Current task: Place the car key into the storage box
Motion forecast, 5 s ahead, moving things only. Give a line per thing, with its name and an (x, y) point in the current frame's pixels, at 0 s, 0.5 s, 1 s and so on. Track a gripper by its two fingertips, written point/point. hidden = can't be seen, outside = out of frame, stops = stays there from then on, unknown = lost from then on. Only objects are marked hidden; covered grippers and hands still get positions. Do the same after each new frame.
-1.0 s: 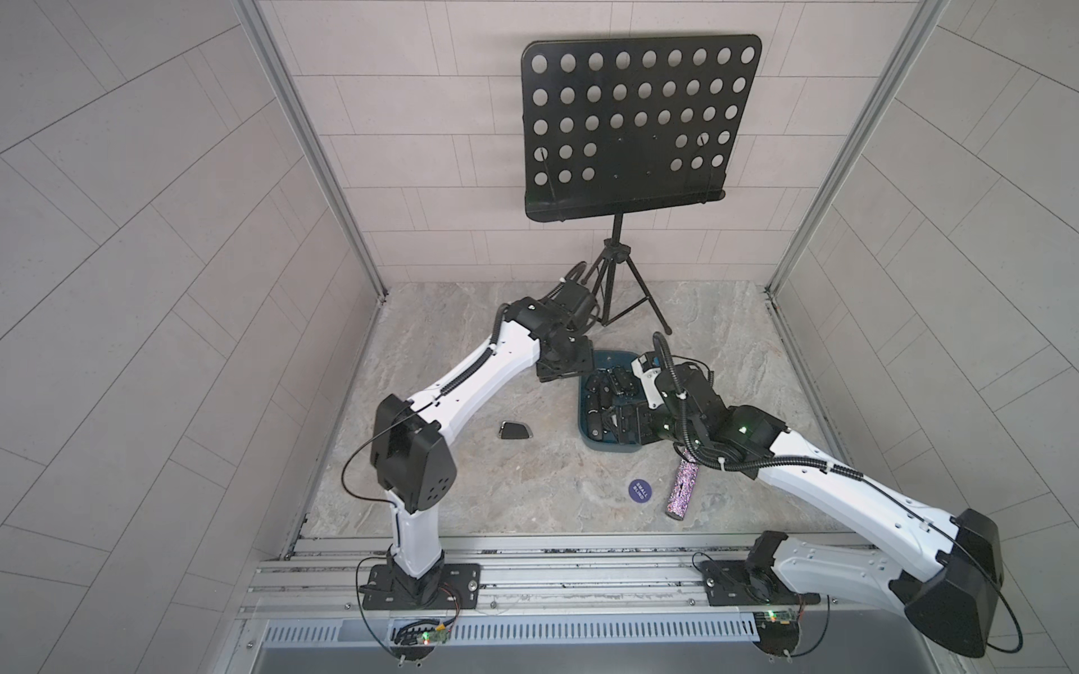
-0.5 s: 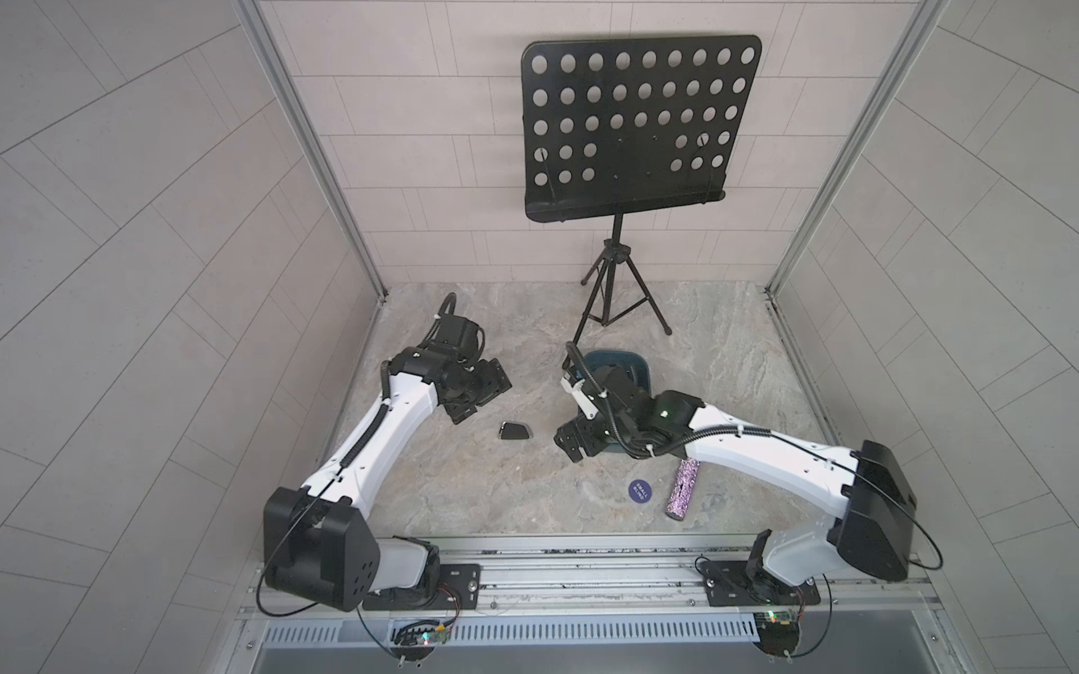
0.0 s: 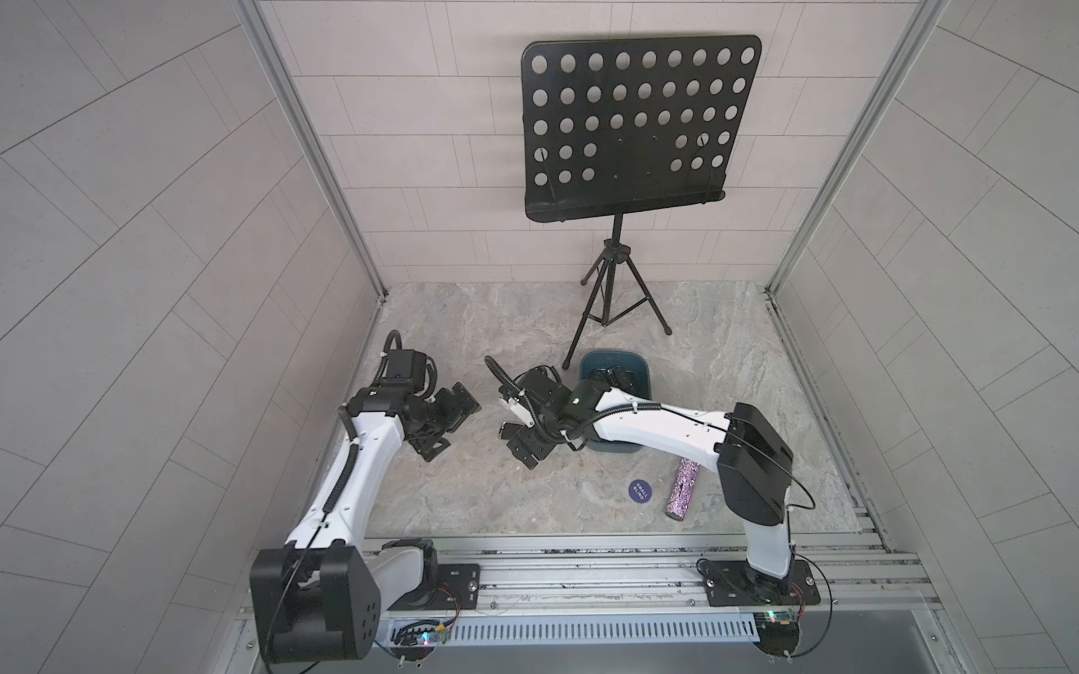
black car key: (514, 431) hidden hidden hidden hidden hidden hidden hidden hidden (600, 421) (600, 421)
left gripper: (438, 455)/(475, 406) (441, 474)/(474, 423) (442, 479)/(474, 427) (443, 480)/(474, 428) (443, 480)/(474, 429) (442, 480)/(472, 428) (444, 478)/(476, 427) (454, 474)/(489, 428) (464, 467)/(502, 425) (471, 457)/(512, 419) (467, 444)/(509, 409)
right gripper: (524, 463)/(509, 428) (506, 461)/(514, 423) (500, 459)/(516, 421) (502, 457)/(516, 422) (505, 453)/(515, 425) (508, 447)/(517, 423) (533, 427)/(542, 406) (581, 427)/(590, 408) (596, 431)/(602, 409) (603, 429)/(606, 405) (617, 409)/(620, 382)

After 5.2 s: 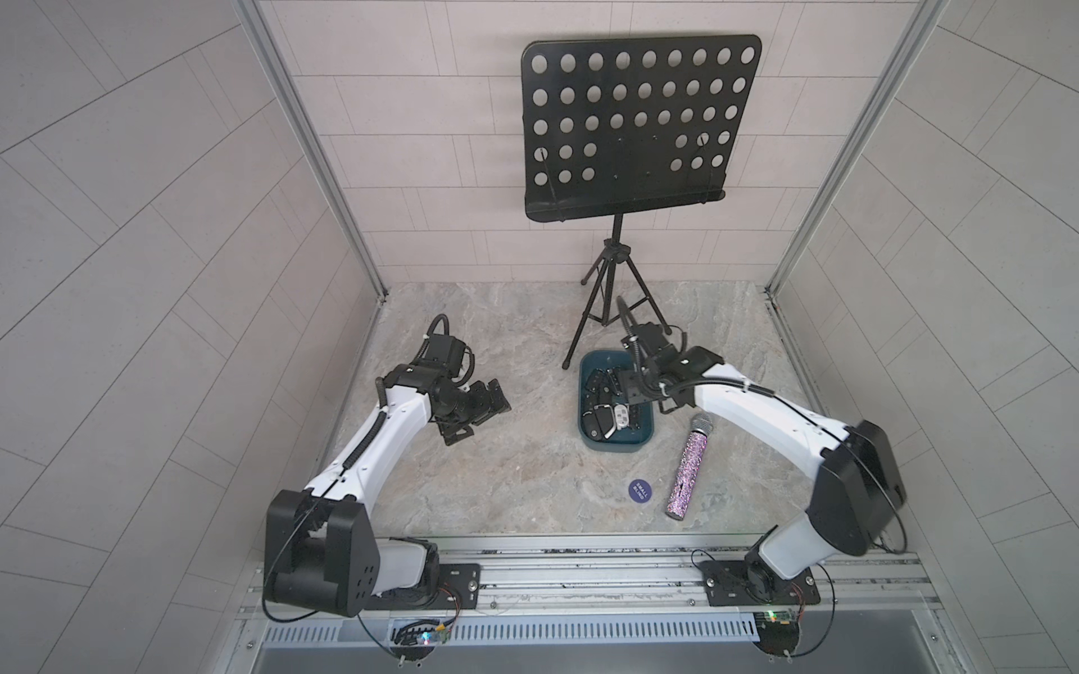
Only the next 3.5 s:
pink glitter microphone: (686, 468) (686, 470) (692, 484) stops
left gripper: (465, 438)/(507, 404) (438, 408)/(481, 395) (405, 395)/(468, 394) stops
right gripper: (622, 401)/(625, 372) (707, 407)/(744, 406) (704, 400)/(772, 405) stops

